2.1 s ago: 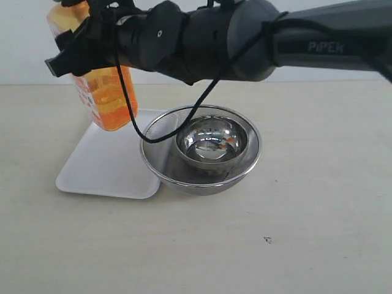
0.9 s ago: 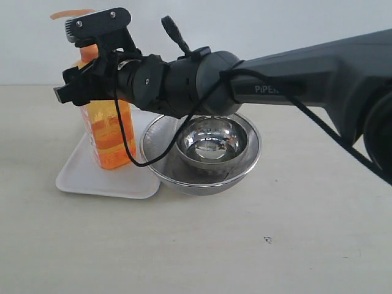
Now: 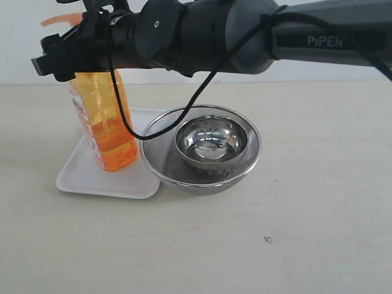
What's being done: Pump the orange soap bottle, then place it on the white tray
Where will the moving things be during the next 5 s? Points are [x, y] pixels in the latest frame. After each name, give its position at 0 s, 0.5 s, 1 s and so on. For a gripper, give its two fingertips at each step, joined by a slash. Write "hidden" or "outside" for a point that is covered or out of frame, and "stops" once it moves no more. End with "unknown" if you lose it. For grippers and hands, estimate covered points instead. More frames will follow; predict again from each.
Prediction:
robot's left gripper: outside outside outside outside outside/[0, 84] [48, 99]/[51, 100] [65, 98]/[67, 98] [68, 91]/[70, 92] [75, 98]/[77, 98] stops
robot's right gripper: [49, 57]/[95, 41] [48, 76]/[93, 56] [129, 94]/[159, 81] [165, 91]/[166, 91] [156, 73]/[156, 72] [150, 80]/[150, 80] [144, 75]/[144, 75] [128, 89]/[128, 89] [113, 99]/[114, 98] [118, 95]/[118, 95] [118, 92]/[118, 92]

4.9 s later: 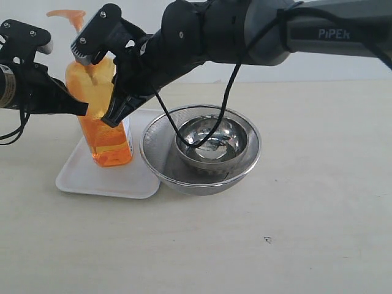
robot's left gripper: [75, 98]/[77, 99] [75, 90]/[77, 91] [75, 89]/[77, 90] [76, 85]/[78, 86] [75, 77]/[77, 78] [13, 70]/[16, 70] outside outside stops
robot's right gripper: [118, 92]/[118, 92] [118, 89]/[118, 89] [117, 89]/[117, 89] [117, 89]/[117, 89] [118, 93]/[118, 93] [155, 69]/[155, 69] [224, 30]/[224, 30] [206, 36]/[206, 36] [206, 36]/[206, 36] outside outside

